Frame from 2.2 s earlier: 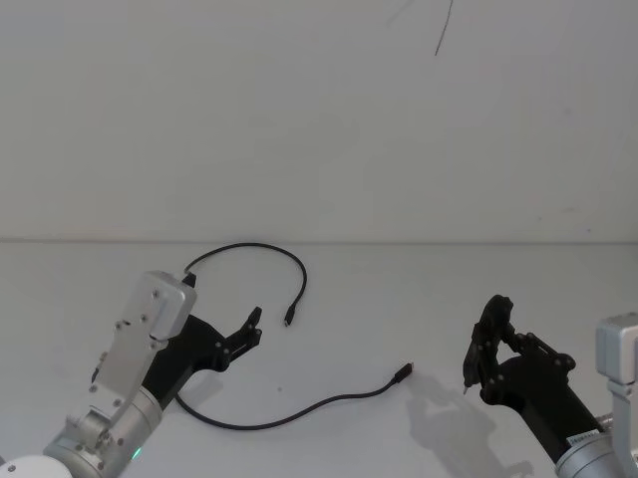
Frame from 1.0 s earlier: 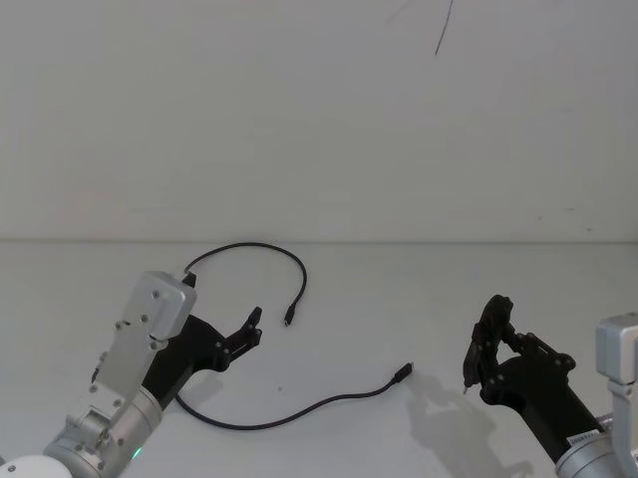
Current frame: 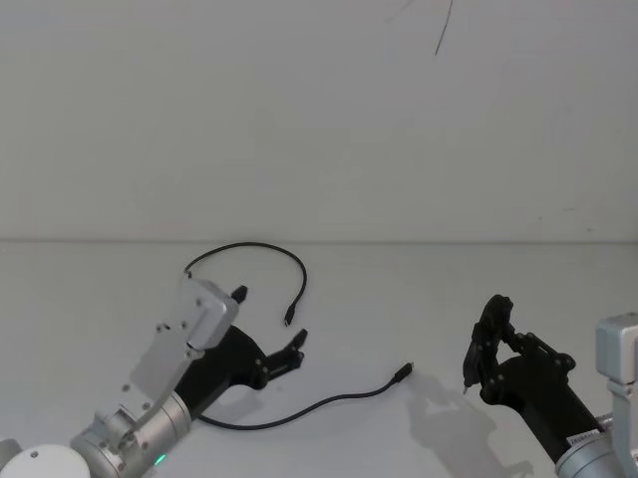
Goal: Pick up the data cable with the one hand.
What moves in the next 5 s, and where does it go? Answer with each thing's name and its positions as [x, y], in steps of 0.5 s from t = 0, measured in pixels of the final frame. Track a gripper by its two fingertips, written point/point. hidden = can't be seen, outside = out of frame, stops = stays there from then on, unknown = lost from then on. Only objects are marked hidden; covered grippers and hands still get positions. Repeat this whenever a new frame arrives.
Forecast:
black data cable: [259, 341] [259, 341] [259, 341] [259, 341] [259, 341] [259, 341] [259, 341] [259, 340] [257, 336] [248, 331] [236, 334]
robot's left gripper: [250, 289]/[306, 334] [278, 316]/[328, 365] [290, 326]/[335, 377] [306, 343]/[345, 394] [316, 359]/[352, 410] [320, 369]/[355, 419] [331, 377]/[353, 409] [337, 389]/[344, 398] [336, 387]/[339, 391] [315, 358]/[318, 361] [273, 359]/[277, 363]

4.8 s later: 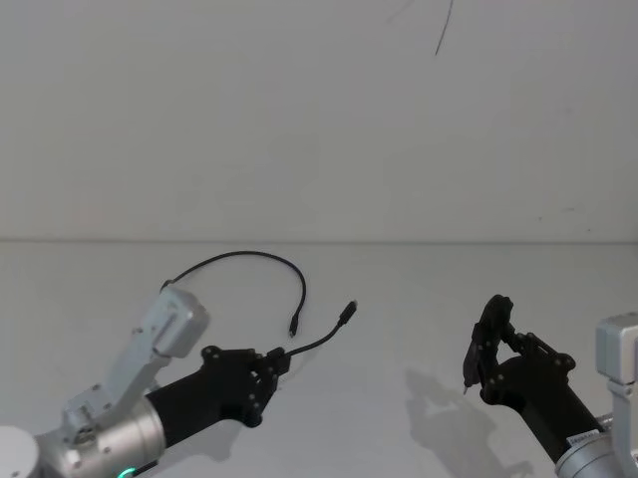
black data cable: [238, 330] [233, 341] [233, 348] [239, 350] stops
black tester pen: [484, 341] [484, 341] [484, 339] [478, 321] [462, 290] [447, 282] [440, 284] [432, 285] [428, 286] stops
robot's left gripper: [286, 354]/[290, 358] [268, 371]/[272, 375] [290, 385]/[293, 389] [302, 387]/[305, 391] [306, 387]/[309, 392] stops
robot's right gripper: [480, 330]/[499, 326] [480, 330]/[499, 326] [480, 330]/[499, 326] [478, 313]/[497, 309] [456, 276]/[475, 271] [441, 272]/[459, 268] [433, 273]/[451, 269] [427, 274]/[445, 270] [423, 276]/[441, 271] stops

